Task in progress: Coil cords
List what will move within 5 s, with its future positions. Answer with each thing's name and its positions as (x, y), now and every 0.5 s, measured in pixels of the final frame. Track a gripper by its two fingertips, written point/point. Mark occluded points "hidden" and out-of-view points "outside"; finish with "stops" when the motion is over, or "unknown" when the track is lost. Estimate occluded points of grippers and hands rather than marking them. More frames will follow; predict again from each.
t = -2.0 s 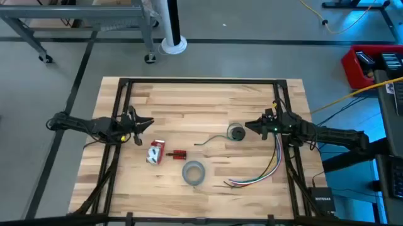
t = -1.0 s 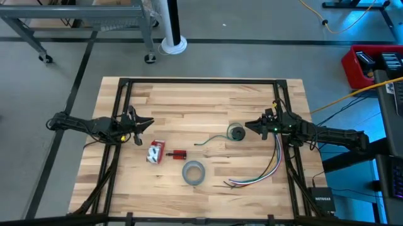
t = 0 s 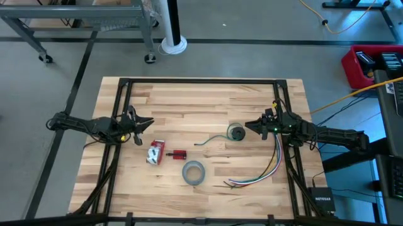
robot's left gripper: (154, 119)/(154, 121) (149, 113)/(149, 115) (153, 111)/(153, 112) (184, 107)/(185, 108) (199, 115)/(199, 115) (216, 125)/(217, 125) (225, 123)/(226, 123) (228, 131)/(229, 132) (233, 130)/(234, 130) (235, 131)/(235, 132) (237, 129)/(237, 130)
robot's right gripper: (245, 126)/(245, 124) (245, 125)/(245, 124) (246, 119)/(246, 117) (247, 114)/(247, 113) (245, 122)/(246, 122) (245, 122)/(246, 123) (245, 122)/(246, 123) (245, 123)/(245, 123) (246, 127)/(247, 128) stops

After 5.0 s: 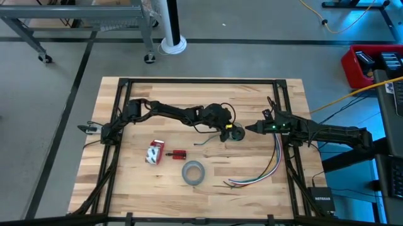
black spool of green wire: (237, 133) (237, 133) (237, 133) (237, 133) (237, 133) (237, 133) (237, 134) (239, 135) (241, 136) (230, 122) (219, 107)
robot's left gripper: (237, 129)/(237, 130) (235, 126)/(236, 129) (237, 123)/(239, 127) (236, 127)/(238, 130) (233, 131)/(236, 133) (233, 131)/(236, 133) (233, 130)/(236, 131) (236, 134)/(239, 135) (238, 134)/(238, 134) (234, 125)/(234, 125) (221, 105)/(221, 105)

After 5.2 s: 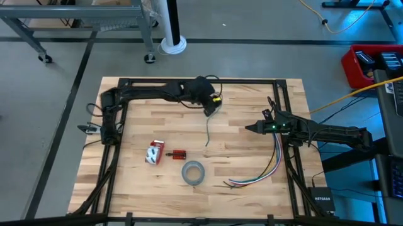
black spool of green wire: (214, 102) (210, 109) (207, 117) (206, 120) (206, 120) (205, 120) (207, 120) (208, 120) (208, 122) (198, 128) (194, 128)
robot's left gripper: (214, 100)/(214, 100) (211, 103)/(211, 103) (206, 115)/(206, 115) (206, 118)/(206, 118) (206, 118)/(206, 118) (205, 118)/(205, 118) (205, 118)/(205, 118) (207, 120)/(207, 120) (209, 119)/(209, 119) (211, 119)/(211, 119) (186, 120)/(186, 121)
robot's right gripper: (246, 128)/(247, 128) (245, 128)/(247, 128) (245, 120)/(246, 120) (241, 119)/(242, 120) (227, 121)/(227, 120) (215, 123)/(216, 122) (213, 120)/(214, 118) (214, 122)/(214, 120) stops

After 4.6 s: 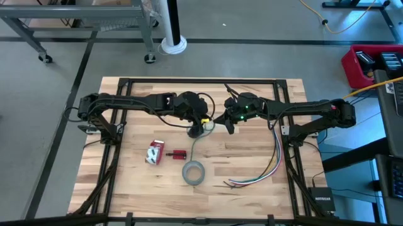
black spool of green wire: (196, 130) (194, 128) (192, 126) (192, 126) (192, 126) (192, 126) (192, 126) (192, 125) (193, 120) (193, 116) (196, 119)
robot's left gripper: (211, 119)/(211, 119) (180, 118)/(180, 120) (153, 115)/(155, 118) (154, 117)/(157, 119) (167, 123)/(169, 123) (176, 125)/(179, 124) (183, 124)/(186, 123) (188, 126)/(191, 126) (190, 123)/(190, 123) (189, 112)/(189, 113) (192, 122)/(192, 122)
robot's right gripper: (214, 122)/(214, 122) (214, 122)/(214, 121) (218, 126)/(220, 124) (230, 120)/(231, 119) (223, 119)/(225, 118) (222, 118)/(224, 117) (222, 119)/(223, 117) (222, 119)/(223, 117) (222, 119)/(223, 117) (214, 112)/(215, 111) (209, 111)/(210, 111)

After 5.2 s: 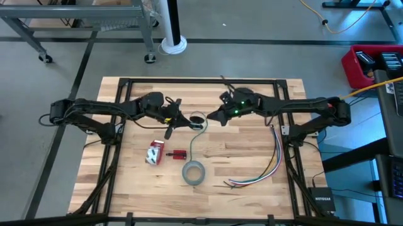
black spool of green wire: (197, 123) (196, 124) (197, 123) (197, 122) (196, 122) (195, 109) (194, 108) (193, 100) (195, 88) (205, 77) (210, 79)
robot's left gripper: (192, 124)/(192, 124) (191, 125)/(191, 125) (193, 124)/(193, 124) (193, 124)/(193, 124) (193, 120)/(193, 121) (191, 101)/(193, 106) (174, 82)/(178, 87) (180, 101)/(183, 105) (185, 103)/(188, 108) (185, 104)/(188, 108) (190, 102)/(193, 106)
robot's right gripper: (207, 118)/(208, 117) (202, 120)/(204, 118) (201, 119)/(203, 116) (200, 122)/(200, 120) (199, 121)/(199, 121) (199, 110)/(199, 109) (199, 106)/(199, 106) (198, 97)/(198, 97) (199, 89)/(199, 89) (209, 76)/(209, 76) (212, 77)/(212, 77)

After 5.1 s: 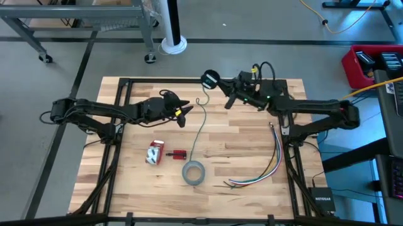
black spool of green wire: (210, 80) (227, 90) (224, 104) (224, 108) (221, 110) (221, 108) (223, 102) (223, 100) (224, 97) stops
robot's left gripper: (190, 102)/(193, 107) (191, 106)/(195, 110) (200, 109)/(202, 113) (203, 106)/(204, 109) (205, 104)/(206, 107) (206, 109)/(207, 113) (205, 110)/(207, 113) (208, 114)/(211, 119) (207, 114)/(210, 122) (213, 110)/(216, 117) (216, 109)/(219, 116)
robot's right gripper: (216, 79)/(216, 79) (231, 91)/(231, 91) (228, 106)/(228, 106) (227, 107)/(227, 107) (223, 109)/(223, 109) (223, 109)/(223, 109) (226, 100)/(226, 100) (225, 100)/(225, 100) (227, 96)/(227, 96) stops

